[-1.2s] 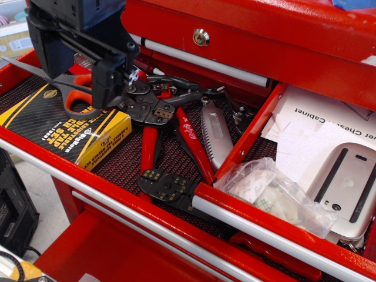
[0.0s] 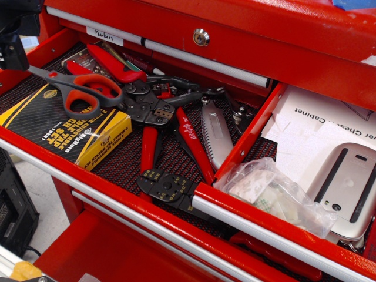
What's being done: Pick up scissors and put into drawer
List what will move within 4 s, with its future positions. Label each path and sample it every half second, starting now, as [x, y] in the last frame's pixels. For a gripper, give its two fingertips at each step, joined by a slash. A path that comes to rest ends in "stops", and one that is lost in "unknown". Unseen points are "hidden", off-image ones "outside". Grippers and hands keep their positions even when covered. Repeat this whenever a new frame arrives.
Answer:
gray and orange scissors: [74, 88] [74, 88] [74, 88] [74, 88] [77, 90] [84, 84] [135, 51] [249, 55] [331, 80]
black robot gripper: [20, 69]/[31, 36] [37, 66]/[56, 34] [37, 76]/[58, 49] [38, 86]/[61, 64] [42, 93]/[61, 77] [48, 84]/[57, 74] [89, 51]/[98, 41] [197, 58]/[202, 45] [278, 88]/[276, 71]

